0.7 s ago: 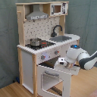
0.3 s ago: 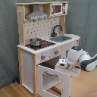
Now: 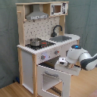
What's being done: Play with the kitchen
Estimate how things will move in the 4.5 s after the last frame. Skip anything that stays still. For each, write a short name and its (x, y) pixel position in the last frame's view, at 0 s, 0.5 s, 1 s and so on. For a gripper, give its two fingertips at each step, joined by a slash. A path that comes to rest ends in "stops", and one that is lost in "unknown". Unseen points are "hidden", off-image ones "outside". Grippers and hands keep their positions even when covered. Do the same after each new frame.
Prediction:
gripper: (63, 75)/(64, 76) (60, 73)/(69, 76) (61, 71)/(70, 74) (62, 69)/(71, 71) (64, 65)/(73, 68) (66, 62)/(76, 64) (68, 58)/(78, 60) (70, 55)/(80, 58) (71, 53)/(81, 56) (70, 53)/(79, 55)

